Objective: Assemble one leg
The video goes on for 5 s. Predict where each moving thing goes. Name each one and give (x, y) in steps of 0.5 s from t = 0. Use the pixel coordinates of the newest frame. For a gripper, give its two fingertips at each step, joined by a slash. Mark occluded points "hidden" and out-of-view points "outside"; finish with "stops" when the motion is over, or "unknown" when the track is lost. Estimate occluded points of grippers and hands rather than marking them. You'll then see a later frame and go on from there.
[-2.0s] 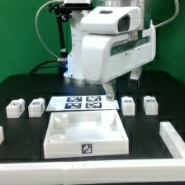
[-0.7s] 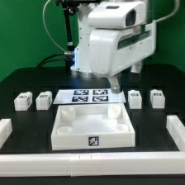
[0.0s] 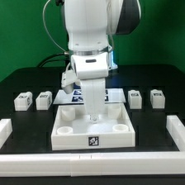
white square tabletop: (93, 126) (93, 126) (93, 129) (104, 131) (121, 135) (134, 138) stops
gripper: (95, 117)/(93, 105) (91, 119)/(90, 111) (90, 115)/(90, 114) (91, 115)/(90, 114) (118, 121)/(117, 120) (128, 124)/(128, 123) (128, 127)/(127, 120) (129, 131)/(126, 117) (129, 131)/(126, 116) (138, 101)/(148, 91) (141, 98)/(163, 90)

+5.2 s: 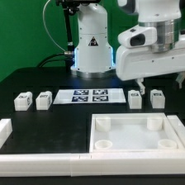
white table leg with tags: (158, 99) (158, 99) (158, 99) (158, 99) (159, 99) (160, 99) (161, 94) (161, 82) (165, 66) (170, 56) (175, 79)
gripper: (147, 94)/(174, 89) (152, 89)/(178, 86) (150, 90)/(175, 90) (151, 93)/(176, 93) (151, 99)/(176, 99) (157, 99)/(169, 99) (158, 99)/(168, 99) (155, 78)/(167, 78) (156, 70)/(169, 69) (159, 52)/(175, 50) (170, 82)/outside

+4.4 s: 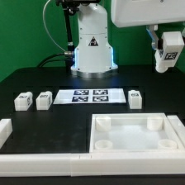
white table leg with tags: (169, 51) (174, 74) (177, 94) (171, 103) (172, 116) (174, 120) (172, 120) (170, 122) (168, 124) stops
gripper: (160, 50)/(176, 48) (162, 81)/(177, 78) (172, 85)/outside (162, 96)/(179, 94) (163, 108)/(180, 106) (166, 113)/(183, 110) (166, 112)/(181, 110) (162, 115)/(178, 112) (156, 118)/(181, 114) (151, 119)/outside (155, 114)/outside

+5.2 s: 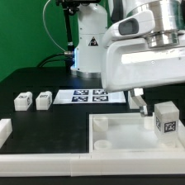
white square tabletop: (132, 138) (132, 138) (134, 138) (137, 137) stops
white table leg with tags: (167, 125) (167, 125) (169, 125) (172, 124) (171, 122) (172, 123) (172, 123) (172, 123) (171, 123) (169, 124) (171, 124)
gripper: (152, 115)/outside (150, 117)/(183, 109) (158, 117)/outside (164, 113)/(182, 115) (170, 111)/(183, 115) (168, 111)/outside (157, 114)/outside (155, 118)/outside (164, 116)/(182, 114) (161, 115)/(176, 118) (165, 113)/(174, 120)

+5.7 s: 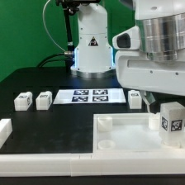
gripper: (158, 113)/outside (155, 118)/outside (164, 116)/(183, 115) (165, 113)/(179, 118) (166, 113)/(173, 120) (164, 113)/outside (159, 117)/outside (164, 118)/outside (164, 117)/(180, 120) (172, 114)/(180, 122) (159, 117)/outside

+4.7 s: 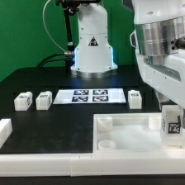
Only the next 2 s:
gripper: (170, 113)/(183, 123) (156, 119)/outside (153, 122)/outside (163, 120)/(181, 120) (164, 117)/(175, 123)

